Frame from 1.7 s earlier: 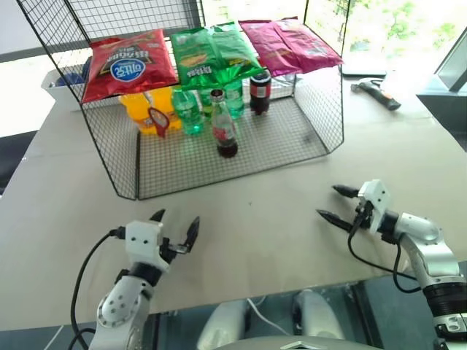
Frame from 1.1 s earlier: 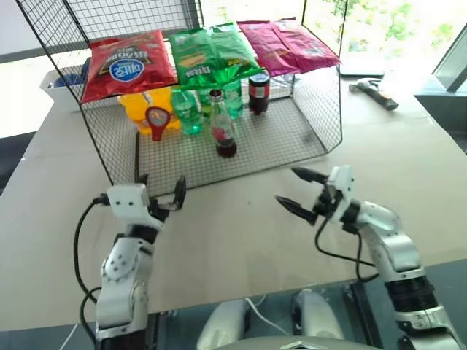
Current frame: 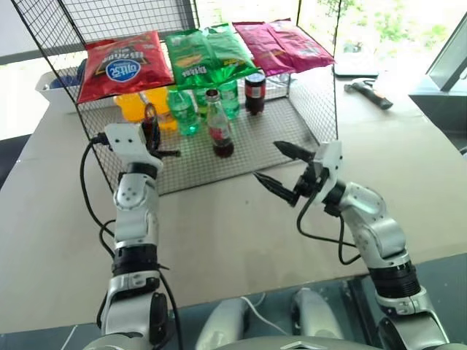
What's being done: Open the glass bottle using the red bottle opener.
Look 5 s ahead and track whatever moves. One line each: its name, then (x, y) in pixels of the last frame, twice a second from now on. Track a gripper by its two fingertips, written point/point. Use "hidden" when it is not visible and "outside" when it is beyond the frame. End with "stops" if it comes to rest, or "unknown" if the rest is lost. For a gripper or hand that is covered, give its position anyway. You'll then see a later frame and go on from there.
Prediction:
red bottle opener: (152, 119) (163, 117) (208, 135) (248, 151) (254, 152) (264, 147) (306, 136) (302, 135) (301, 133) (300, 133) (309, 120)
glass cola bottle: (219, 127) (218, 127) (219, 127) (221, 126) (220, 126) (218, 125) (218, 125) (218, 125) (218, 125) (217, 124) (226, 147)
metal bottle cap: (212, 93) (210, 93) (211, 93) (213, 93) (213, 92) (212, 91) (212, 91) (212, 91) (211, 91) (207, 90) (215, 112)
left gripper: (144, 124)/(155, 118) (160, 117)/(166, 113) (207, 133)/(211, 130) (249, 149)/(252, 146) (256, 150)/(259, 147) (249, 148)/(257, 148) (215, 153)/(242, 160) (206, 137)/(234, 141) (203, 121)/(232, 124) (209, 120)/(234, 122) (225, 145)/(251, 150)
right gripper: (253, 173)/(274, 142) (256, 176)/(276, 146) (261, 182)/(277, 157) (253, 191)/(260, 171) (248, 188)/(253, 177) (260, 176)/(264, 173) (297, 157)/(302, 155) (292, 155)/(298, 152) (290, 153)/(296, 151) (290, 152)/(296, 150) (298, 141)/(304, 139)

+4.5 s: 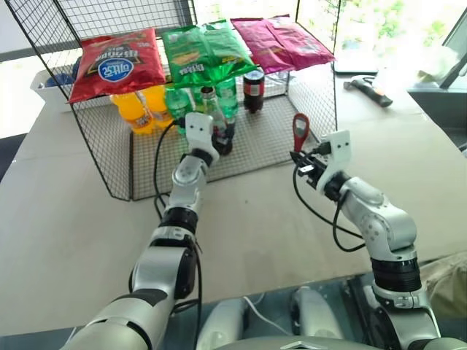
red bottle opener: (300, 133) (309, 120) (307, 112) (298, 115) (296, 115) (297, 117) (297, 118) (296, 118) (261, 137) (247, 150) (239, 152)
glass cola bottle: (217, 124) (226, 147) (233, 176) (226, 172) (234, 178) stops
metal bottle cap: (207, 90) (215, 112) (228, 147) (209, 139) (230, 150) stops
left gripper: (209, 120)/(234, 122) (225, 145)/(251, 150) (231, 171)/(257, 178) (209, 156)/(248, 167) (222, 146)/(255, 163) (224, 146)/(258, 164) (228, 142)/(261, 163) (236, 143)/(254, 153) (235, 144)/(252, 154) (232, 146)/(251, 157) (231, 147)/(250, 157)
right gripper: (290, 152)/(296, 150) (298, 141)/(304, 139) (296, 133)/(303, 131) (288, 135)/(295, 133) (287, 135)/(294, 132) (287, 136)/(294, 134) (287, 137)/(294, 136) (287, 137)/(294, 136) (266, 149)/(270, 143) (258, 152)/(259, 144) (250, 151)/(250, 144)

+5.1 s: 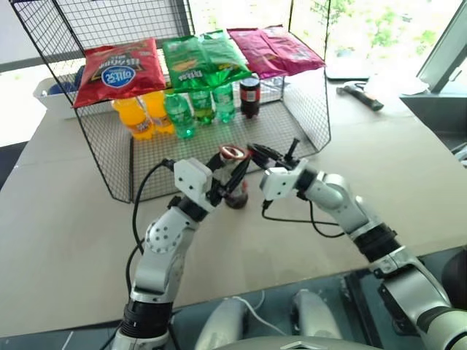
red bottle opener: (237, 152) (237, 149) (236, 147) (237, 147) (242, 140) (250, 129) (258, 116) (266, 105) (282, 139) (283, 132) (284, 137)
glass cola bottle: (233, 179) (233, 179) (236, 176) (238, 172) (241, 168) (242, 167) (243, 167) (243, 167) (243, 167) (243, 168) (243, 171)
metal bottle cap: (228, 152) (229, 152) (230, 152) (231, 150) (236, 143) hidden hidden (283, 149) (293, 141) stops
left gripper: (231, 147)/(250, 157) (229, 147)/(250, 155) (228, 145)/(250, 152) (229, 143)/(252, 150) (233, 139)/(255, 145) (237, 135)/(257, 141) (240, 133)/(258, 140) (242, 131)/(259, 139) (242, 132)/(258, 140) (233, 150)/(260, 157) (233, 160)/(262, 171)
right gripper: (248, 151)/(248, 144) (250, 144)/(248, 136) (249, 138)/(247, 130) (249, 135)/(247, 127) (254, 131)/(253, 124) (262, 120)/(260, 113) (271, 105)/(270, 98) (279, 95)/(279, 87) (285, 150)/(290, 147) (285, 147)/(291, 143) (286, 152)/(292, 148)

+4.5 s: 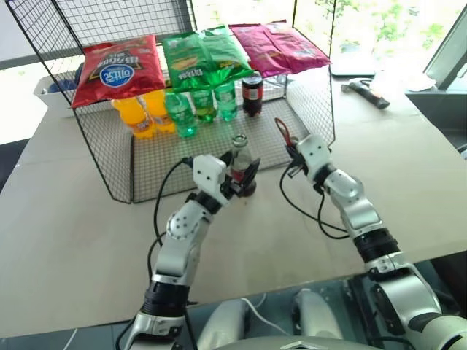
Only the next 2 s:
red bottle opener: (283, 132) (284, 137) (285, 142) (269, 142) (274, 141)
left gripper: (233, 150)/(260, 157) (233, 160)/(262, 171) (233, 169)/(263, 184) (231, 166)/(260, 179) (228, 170)/(260, 183)
right gripper: (285, 147)/(291, 143) (286, 152)/(292, 148) (287, 157)/(293, 153) (269, 159)/(275, 155) (273, 158)/(279, 154)

